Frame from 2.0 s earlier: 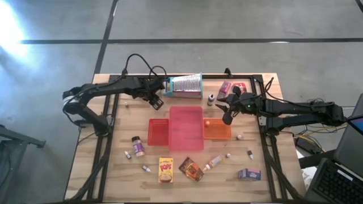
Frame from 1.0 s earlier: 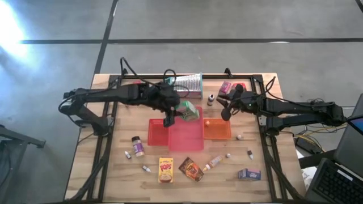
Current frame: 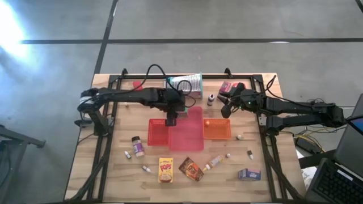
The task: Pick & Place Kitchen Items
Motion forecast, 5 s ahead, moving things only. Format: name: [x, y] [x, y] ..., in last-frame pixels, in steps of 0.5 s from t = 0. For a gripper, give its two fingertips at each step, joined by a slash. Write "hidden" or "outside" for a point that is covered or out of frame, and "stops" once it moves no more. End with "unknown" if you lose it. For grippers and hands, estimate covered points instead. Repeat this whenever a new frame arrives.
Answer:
robot's left gripper: [177, 107]/[176, 113] [173, 108]/[173, 114] [175, 109]/[175, 114] [175, 109]/[175, 116] [172, 105]/[172, 113] [169, 102]/[171, 111] [162, 110]/[165, 119] [154, 120]/[157, 128] [140, 109]/[147, 114] [132, 89]/[140, 92] [138, 81]/[146, 82]

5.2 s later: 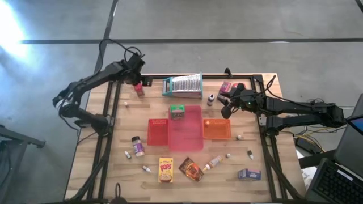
small red box: [138, 88] [138, 88] [138, 88] [138, 88] [139, 88] [140, 88] [139, 88] [139, 88] [138, 88] [141, 86] [149, 89]

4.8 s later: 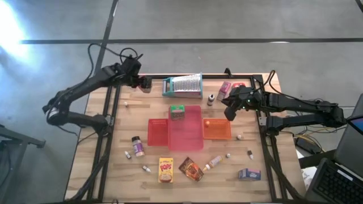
small red box: [145, 84] [154, 96] [159, 111] [160, 116] [160, 121] [160, 124] stops
robot's left gripper: [140, 82]/[147, 83] [152, 93]/[158, 96] [158, 108]/[162, 114] [163, 118]/[165, 125] [158, 120]/[160, 127] [159, 121]/[160, 129] [160, 121]/[161, 129] [162, 122]/[161, 131] [163, 120]/[163, 129] [163, 114]/[163, 125] [153, 109]/[155, 119]

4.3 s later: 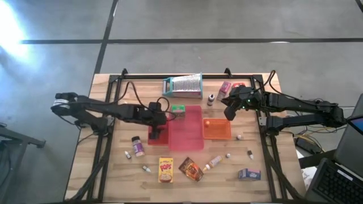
robot's left gripper: [164, 118]/[164, 128] [158, 110]/[158, 120] [146, 109]/[149, 119] [145, 116]/[148, 126] [143, 120]/[148, 131] [143, 120]/[148, 130] [144, 117]/[149, 127] stops
robot's right gripper: [221, 101]/[222, 100] [221, 101]/[222, 100] [220, 102]/[222, 99] [220, 103]/[223, 99] [220, 103]/[223, 98] [220, 104]/[223, 98] [218, 103]/[223, 96] [219, 110]/[223, 102] [236, 122]/[239, 117] [238, 131]/[241, 126] [241, 135]/[245, 131]

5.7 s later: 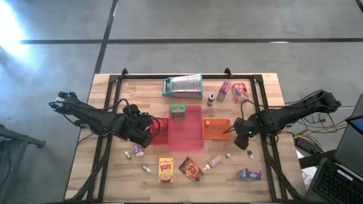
robot's right gripper: [239, 140]/[241, 136] [238, 140]/[240, 136] [238, 139]/[240, 136] [238, 139]/[239, 137] [238, 136]/[239, 134] [231, 130]/[232, 129] [224, 125]/[225, 123] [215, 127]/[215, 124] [211, 125]/[212, 123] [210, 127]/[211, 124] [209, 128]/[210, 123]

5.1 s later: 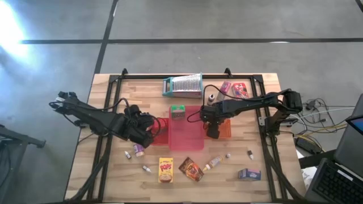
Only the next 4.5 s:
robot's right gripper: [209, 127]/[210, 122] [209, 127]/[210, 123] [212, 128]/[212, 125] [225, 121]/[225, 120] [228, 117]/[229, 117] [232, 117]/[232, 117] [235, 113]/[235, 113] [229, 115]/[229, 115] [232, 107]/[232, 107] [230, 98]/[233, 95]

